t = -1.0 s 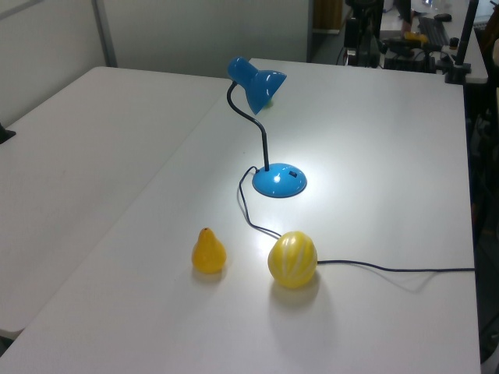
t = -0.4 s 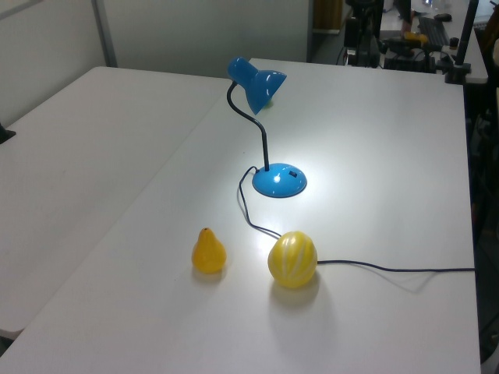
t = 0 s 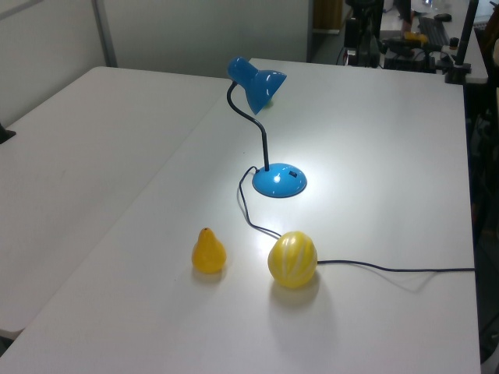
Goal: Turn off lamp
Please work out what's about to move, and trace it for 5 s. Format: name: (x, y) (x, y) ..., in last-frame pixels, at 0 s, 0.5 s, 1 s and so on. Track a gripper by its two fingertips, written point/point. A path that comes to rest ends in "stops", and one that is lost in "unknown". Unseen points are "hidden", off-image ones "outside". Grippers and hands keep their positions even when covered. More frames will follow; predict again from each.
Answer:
gripper: (364, 50)/(352, 64) (358, 65)/(355, 68) (354, 70)/(354, 71) (336, 108)/(336, 108) (332, 139)/(332, 139) (319, 160)/(319, 161) (306, 172)/(306, 172) (300, 173)/(300, 173) (297, 172)/(297, 172) (298, 174)/(298, 174) (304, 178)/(304, 178)

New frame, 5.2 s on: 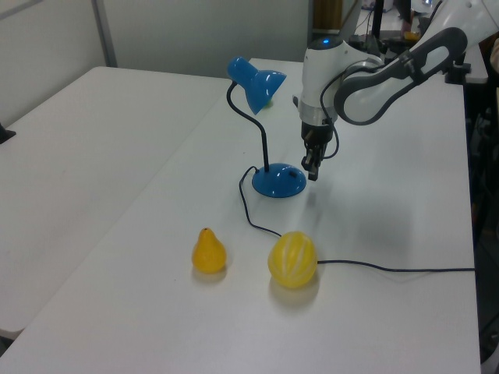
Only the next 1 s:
gripper: (312, 179)/(312, 180) (335, 152)/(335, 152) (344, 101)/(344, 102)

